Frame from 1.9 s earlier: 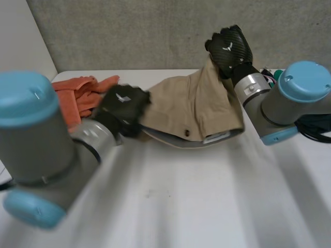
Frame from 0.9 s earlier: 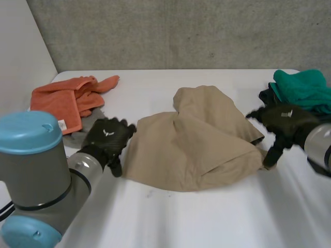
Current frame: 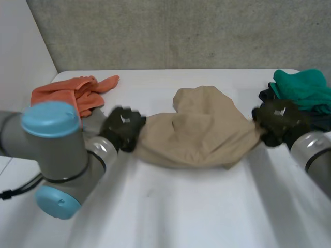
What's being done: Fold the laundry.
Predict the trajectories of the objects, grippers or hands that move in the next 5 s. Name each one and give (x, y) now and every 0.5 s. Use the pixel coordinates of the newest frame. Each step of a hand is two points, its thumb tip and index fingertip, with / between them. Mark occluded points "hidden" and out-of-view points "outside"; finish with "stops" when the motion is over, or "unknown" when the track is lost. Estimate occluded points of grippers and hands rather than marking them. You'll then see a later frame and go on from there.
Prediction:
tan shorts: (199, 132) (185, 132) (186, 141) (190, 153) (195, 166) (199, 154) (205, 142) (214, 148) (206, 151) (197, 154) (194, 155)
left robot hand: (131, 149)/(144, 121) (117, 99)/(127, 74) (117, 115)/(130, 88) (122, 148)/(138, 118) (126, 181)/(147, 148) (140, 146)/(160, 109) (152, 107)/(170, 66) (150, 123)/(166, 77) (160, 144)/(174, 101) (170, 166)/(182, 125) (179, 135)/(199, 84)
right robot hand: (262, 138)/(254, 115) (271, 95)/(259, 72) (274, 110)/(259, 89) (276, 141)/(259, 120) (277, 172)/(259, 151) (276, 162)/(262, 132) (279, 148)/(269, 112) (293, 157)/(279, 132) (262, 162)/(246, 131) (231, 166)/(213, 130) (228, 169)/(209, 124)

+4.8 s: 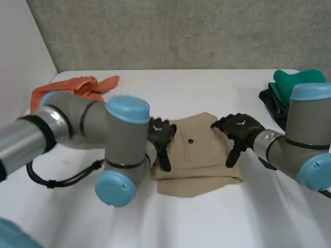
tan shorts: (194, 155) (191, 153) (198, 125) (230, 87) (269, 85) (300, 84) stops
orange towel: (68, 105) (68, 105) (68, 105) (68, 105) hidden hidden (68, 105) (84, 78) (132, 113) (132, 113) (134, 106)
left robot hand: (168, 169)/(174, 127) (187, 123)/(217, 68) (194, 123)/(230, 66) (197, 108)/(238, 43) (199, 100)/(242, 28) (181, 96)/(220, 26) (79, 113)/(95, 75) (71, 54)/(78, 30) (182, 100)/(188, 85) (111, 118)/(129, 86) (123, 89)/(135, 64)
right robot hand: (229, 165)/(212, 126) (220, 172)/(202, 131) (218, 141)/(206, 111) (234, 94)/(228, 66) outside outside (232, 162)/(201, 122) (249, 154)/(221, 112) (255, 139)/(242, 92) (251, 163)/(233, 119) (253, 164)/(235, 122)

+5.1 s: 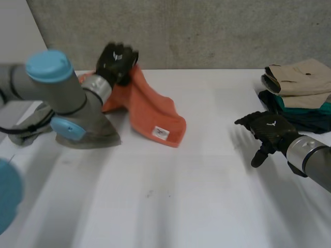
orange towel: (134, 104) (158, 125) (182, 145) (195, 157) (191, 153) (187, 124) (181, 57) (182, 86) (184, 115) (185, 144) (186, 143)
left robot hand: (126, 83)/(136, 59) (130, 104)/(143, 78) (134, 124)/(150, 98) (134, 129)/(149, 105) (123, 120)/(134, 100) (105, 108)/(112, 87) (93, 69)/(96, 48) (93, 100)/(98, 76) (92, 132)/(100, 105) (92, 164)/(102, 134) (96, 172)/(109, 144)
right robot hand: (254, 165)/(235, 122) (237, 179)/(214, 135) (220, 192)/(193, 147) (217, 181)/(192, 143) (254, 135)/(240, 110) (294, 94)/(289, 70) (294, 54)/(297, 28) (287, 85)/(285, 62) (280, 116)/(273, 96) (273, 147)/(261, 129) (273, 147)/(261, 129)

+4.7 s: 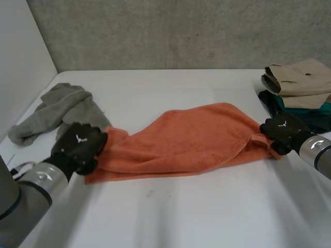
orange towel: (185, 144) (186, 142) (187, 141) (194, 135) (199, 72) (186, 74) (190, 122) (190, 123) (190, 132) (190, 141) (188, 148)
left robot hand: (94, 166)/(105, 138) (98, 176)/(111, 147) (101, 160)/(113, 141) (85, 136)/(92, 119) (70, 68)/(74, 56) (89, 93)/(94, 72) (91, 127)/(98, 104) (94, 129)/(100, 105) (87, 130)/(93, 109) (79, 130)/(86, 112) (72, 147)/(82, 127)
right robot hand: (273, 147)/(261, 129) (273, 147)/(261, 129) (273, 147)/(261, 129) (311, 126)/(296, 103) outside (290, 81)/(281, 58) (283, 154)/(273, 130) (271, 156)/(264, 127) (282, 146)/(272, 122) (292, 136)/(279, 116) (302, 142)/(285, 123)

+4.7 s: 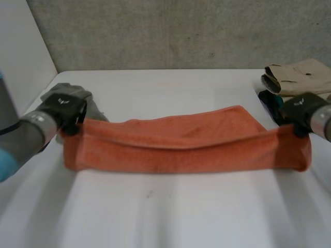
orange towel: (190, 145) (187, 151) (183, 157) (181, 128) (181, 63) (184, 84) (176, 153) (185, 123) (183, 33) (179, 127) (184, 154)
left robot hand: (77, 131)/(83, 114) (69, 158)/(82, 136) (61, 186)/(80, 159) (57, 143)/(73, 117) (59, 37)/(64, 19) (62, 108)/(69, 84) (50, 182)/(70, 153) (67, 136)/(80, 115) outside (73, 143)/(84, 118) (67, 153)/(81, 128)
right robot hand: (296, 132)/(282, 114) (305, 148)/(287, 129) (314, 164)/(291, 144) (314, 124)/(297, 104) (300, 35)/(296, 14) (289, 89)/(278, 67) (303, 163)/(284, 144) (296, 135)/(281, 115) outside (286, 129)/(274, 108) (292, 133)/(276, 115)

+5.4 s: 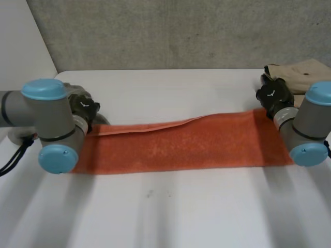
orange towel: (182, 145) (185, 145) (185, 145) (185, 145) (185, 145) (218, 151) (187, 154) (175, 155) (176, 156) (170, 156) (161, 157)
left robot hand: (90, 129)/(98, 107) (94, 135)/(111, 93) (102, 141)/(118, 102) (103, 141)/(119, 99) (108, 138)/(125, 92) (103, 134)/(119, 85) (99, 137)/(115, 85) (101, 131)/(118, 78) (111, 134)/(127, 81) (138, 153)/(149, 105) (149, 173)/(155, 130)
right robot hand: (269, 115)/(258, 96) (276, 142)/(256, 104) (296, 169)/(282, 138) (302, 160)/(290, 139) (293, 157)/(286, 142) outside (145, 178)/(123, 162) (211, 160)/(187, 122) (228, 141)/(213, 117) (211, 152)/(199, 116) (187, 166)/(178, 123)

